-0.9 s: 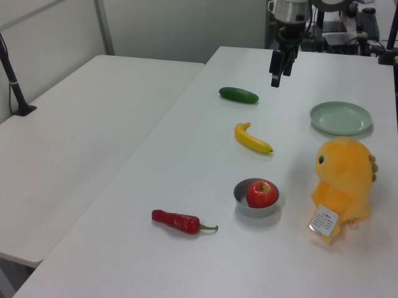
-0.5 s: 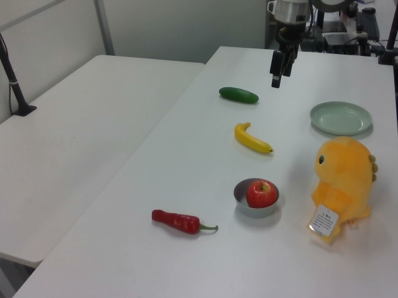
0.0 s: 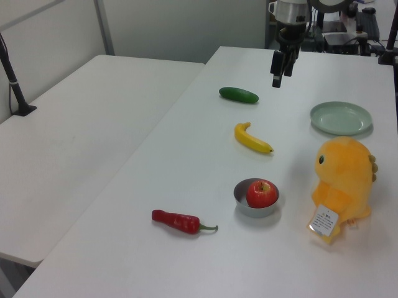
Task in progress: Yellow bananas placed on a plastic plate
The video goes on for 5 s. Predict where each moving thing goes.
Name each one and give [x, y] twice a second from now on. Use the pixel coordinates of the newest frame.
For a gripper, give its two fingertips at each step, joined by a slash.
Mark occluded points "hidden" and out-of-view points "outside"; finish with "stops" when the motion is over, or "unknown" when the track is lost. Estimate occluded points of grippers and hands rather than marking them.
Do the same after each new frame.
yellow banana: [251, 140] [251, 140] [251, 140] [251, 140] [251, 140] [254, 140] [253, 136] [257, 114] [283, 99] [312, 93] [331, 95]
gripper: [287, 78]/[277, 88] [278, 91]/[260, 99] [269, 115]/[248, 122] [265, 126]/[244, 134] [262, 132]/[242, 141] [255, 140]/[248, 144] [253, 138]/[247, 141] [254, 114]/[248, 117] [280, 99]/[275, 102] [314, 94]/[311, 98] [333, 97]/[330, 102]

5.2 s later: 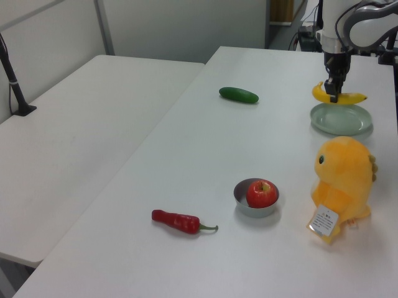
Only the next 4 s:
yellow banana: [336, 97] [337, 120] stops
gripper: [337, 98]/[334, 103] [347, 92]/[338, 107] [319, 60]/[306, 71] [283, 72]/[271, 80] [279, 96]/[270, 107] [286, 82]/[275, 93] [288, 78]/[277, 88] [290, 74]/[281, 86] [295, 73]/[285, 85]

